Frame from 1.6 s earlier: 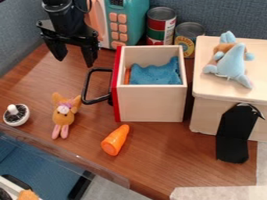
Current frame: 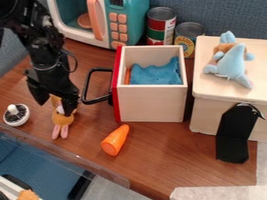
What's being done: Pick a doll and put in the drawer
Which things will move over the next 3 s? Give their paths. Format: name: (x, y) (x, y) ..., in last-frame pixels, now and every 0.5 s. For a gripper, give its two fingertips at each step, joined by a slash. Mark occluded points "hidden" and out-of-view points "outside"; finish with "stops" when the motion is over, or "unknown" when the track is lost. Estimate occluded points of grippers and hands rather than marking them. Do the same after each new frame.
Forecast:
orange plush bunny: (65, 114) (64, 113) (61, 113) (64, 104) (95, 88) (125, 71) (143, 61)
black robot gripper: (41, 104)/(68, 116) (39, 105)/(67, 115) (43, 118)/(70, 126) (53, 112)/(71, 116) (84, 95)/(102, 100) (114, 79)/(132, 83) (133, 69)/(151, 73)

